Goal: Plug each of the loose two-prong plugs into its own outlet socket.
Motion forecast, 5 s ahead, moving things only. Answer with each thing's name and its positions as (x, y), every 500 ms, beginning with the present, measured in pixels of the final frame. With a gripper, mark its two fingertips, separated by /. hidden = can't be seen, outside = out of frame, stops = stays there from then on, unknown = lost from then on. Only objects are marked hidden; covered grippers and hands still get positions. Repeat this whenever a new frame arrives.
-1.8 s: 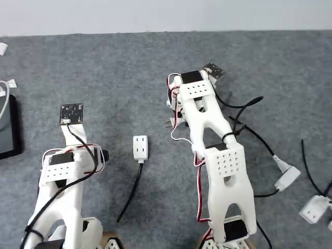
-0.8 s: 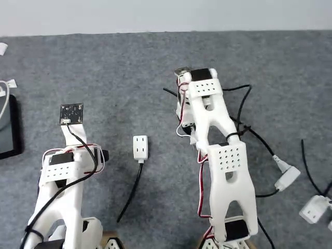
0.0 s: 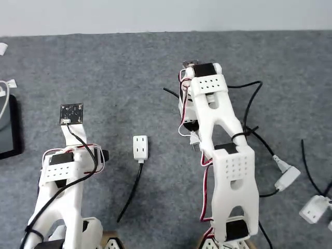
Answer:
white two-prong plug with black cord: (187, 120) (188, 119) (188, 119) (188, 119) (187, 120) (183, 121) (148, 127) (106, 134) (117, 139) (129, 131) (133, 128)
left gripper: (78, 155)/(88, 154) (78, 155)/(88, 154) (78, 155)/(88, 154) (78, 155)/(88, 154) (78, 155)/(88, 154) (78, 155)/(88, 154) (84, 154)/(94, 154) (91, 154)/(101, 154) (101, 167)/(108, 171) (94, 175)/(102, 177) (88, 175)/(96, 176)
right gripper: (188, 130)/(200, 128) (188, 140)/(203, 137) (187, 131)/(202, 128) (188, 133)/(201, 130) (188, 133)/(197, 130) (185, 134)/(194, 131) (155, 142)/(164, 137) (117, 153)/(126, 145) (123, 154)/(132, 147) (132, 147)/(141, 141) (135, 144)/(143, 139)

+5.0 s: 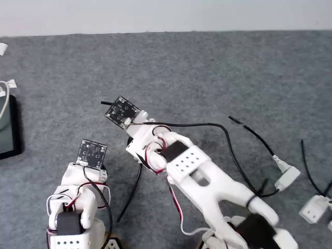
white two-prong plug with black cord: (133, 128) (126, 117) (144, 117) (179, 131) (184, 135) (188, 137) stops
left gripper: (88, 175)/(96, 176) (89, 169)/(96, 171) stops
right gripper: (135, 144)/(143, 139) (135, 136)/(141, 129) (151, 136)/(158, 130) (181, 148)/(190, 143) (186, 149)/(195, 145) (189, 152)/(199, 149) (189, 153)/(202, 150) (188, 151)/(204, 147) (186, 153)/(203, 148) (187, 154)/(202, 149) (188, 156)/(201, 151)

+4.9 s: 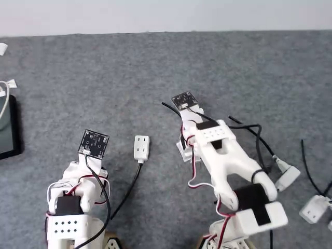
white two-prong plug with black cord: (188, 138) (188, 137) (187, 137) (187, 135) (189, 134) (164, 127) (125, 134) (117, 141) (127, 141) (132, 132) (133, 124)
left gripper: (90, 168)/(98, 170) (90, 168)/(98, 170) (90, 168)/(98, 170) (91, 168)/(99, 170) (89, 168)/(97, 170) (90, 165)/(97, 167) (93, 161)/(101, 163) (94, 163)/(102, 165) (93, 168)/(101, 170) (91, 171)/(99, 172) (90, 171)/(98, 172)
right gripper: (188, 156)/(201, 151) (189, 154)/(200, 150) (190, 152)/(199, 148) (190, 150)/(199, 146) (191, 147)/(201, 144) (171, 146)/(180, 140) (137, 154)/(145, 146) (126, 159)/(134, 151) (131, 156)/(139, 149) (135, 147)/(142, 140) (136, 138)/(143, 132)

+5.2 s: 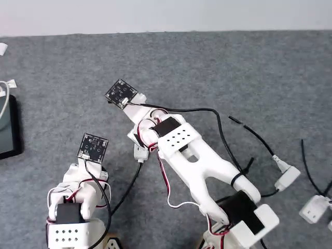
white two-prong plug with black cord: (133, 122) (138, 125) (139, 126) (139, 126) (153, 117) (176, 103) (271, 113) (317, 158) (309, 147) (290, 142) (287, 142)
white outlet socket with black cord: (137, 160) (137, 161) (136, 161) (136, 161) (149, 155) (173, 145) (246, 158) (289, 185) (293, 185) (289, 181) (285, 183)
white plug and socket pair with black cords: (278, 171) (278, 171) (278, 171) (278, 171) (278, 171) (278, 171) (278, 171) (289, 185) (290, 193) stops
white outlet socket with attached plug: (316, 207) (316, 207) (316, 207) (316, 207) (316, 207) (316, 207) (316, 207) hidden hidden (320, 214) (320, 214)
right gripper: (136, 136)/(143, 130) (139, 139)/(146, 133) (138, 140)/(148, 135) (133, 142)/(151, 139) (146, 139)/(166, 137) (170, 131)/(188, 132) (251, 137)/(266, 144) (298, 167)/(309, 178) (298, 168)/(310, 183) (284, 173)/(299, 187) (273, 180)/(289, 187)

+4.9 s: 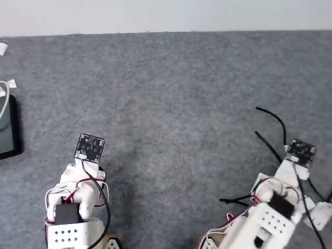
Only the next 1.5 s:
left gripper: (87, 170)/(95, 172) (89, 176)/(97, 178) stops
right gripper: (273, 179)/(289, 187) (271, 184)/(285, 190) (269, 189)/(280, 194) (271, 190)/(280, 195)

